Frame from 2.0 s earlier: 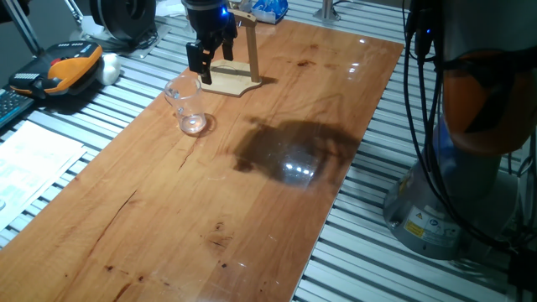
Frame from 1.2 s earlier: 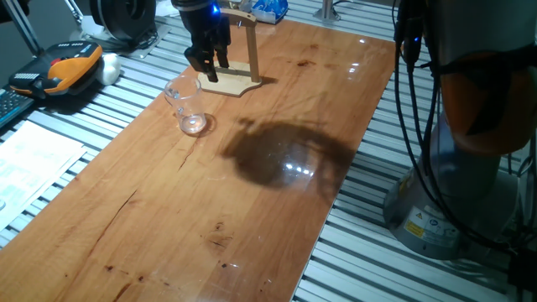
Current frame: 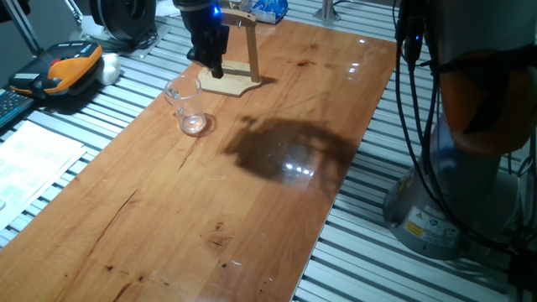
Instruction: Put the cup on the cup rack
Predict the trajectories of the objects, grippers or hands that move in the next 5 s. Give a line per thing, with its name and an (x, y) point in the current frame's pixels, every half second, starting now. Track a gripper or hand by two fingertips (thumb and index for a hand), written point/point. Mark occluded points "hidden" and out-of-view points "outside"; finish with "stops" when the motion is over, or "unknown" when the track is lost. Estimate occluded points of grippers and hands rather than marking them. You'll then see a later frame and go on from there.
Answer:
clear plastic cup: (187, 105) (187, 105) (207, 108) (222, 110) stops
human hand: outside (134, 86)/(149, 81) (175, 89)/(184, 90) (206, 92)/(211, 97) (135, 98)/(145, 102) (45, 104)/(58, 112) outside outside outside outside outside
gripper: (218, 76)/(218, 76) (219, 75)/(219, 75) (214, 78)/(214, 78) (210, 79)/(210, 79) (211, 78)/(211, 78) (210, 79)/(210, 79) (218, 73)/(218, 73) (215, 78)/(215, 78) (213, 79)/(213, 79) (211, 82)/(211, 82) (202, 87)/(214, 83)

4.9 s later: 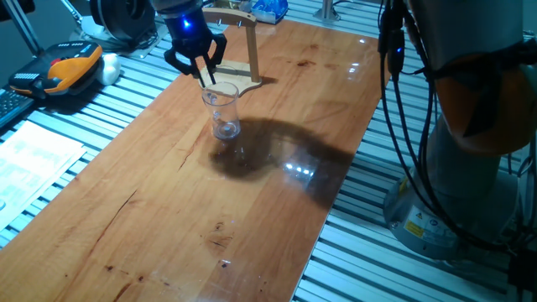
gripper: (206, 85)/(211, 83) (201, 88)/(213, 85) (198, 90)/(210, 86) (199, 89)/(207, 87) (203, 87)/(203, 87) stops

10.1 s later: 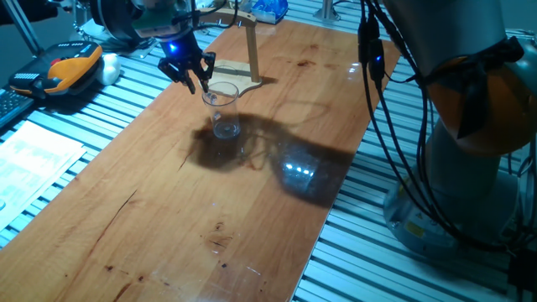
clear plastic cup: (222, 110) (222, 110) (222, 110) (222, 110) (222, 110) (222, 110) (223, 110) (223, 110) (222, 110) (219, 104) (212, 89)
gripper: (195, 92)/(206, 91) (199, 93)/(203, 93) (194, 98)/(205, 96) (195, 98)/(206, 95) (195, 99)/(206, 95) (199, 98)/(205, 97) (198, 100)/(207, 97) (201, 100)/(205, 99) (203, 100)/(205, 100) (201, 93)/(203, 93) (194, 72)/(196, 71)

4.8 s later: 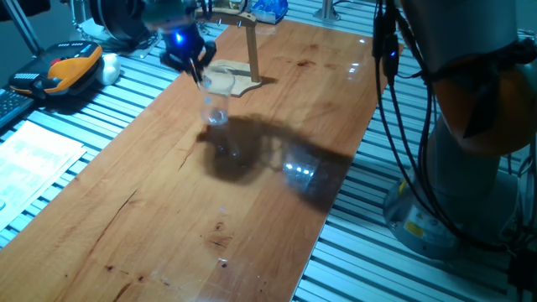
clear plastic cup: (216, 96) (206, 78) (199, 67) stops
gripper: (200, 85)/(201, 84) (188, 59)/(189, 59) (181, 48)/(183, 48) stops

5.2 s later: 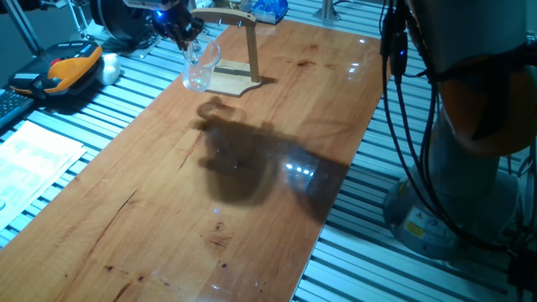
clear plastic cup: (201, 65) (201, 65) (199, 65) (200, 57) (198, 49) (192, 43) (192, 39) (193, 38) stops
gripper: (184, 48)/(185, 48) (184, 48)/(185, 48) (182, 48)/(184, 48) (182, 42)/(184, 42) (180, 35)/(182, 35) (175, 28)/(176, 28) (174, 24)/(175, 24) (175, 23)/(177, 23) (179, 23)/(181, 23) stops

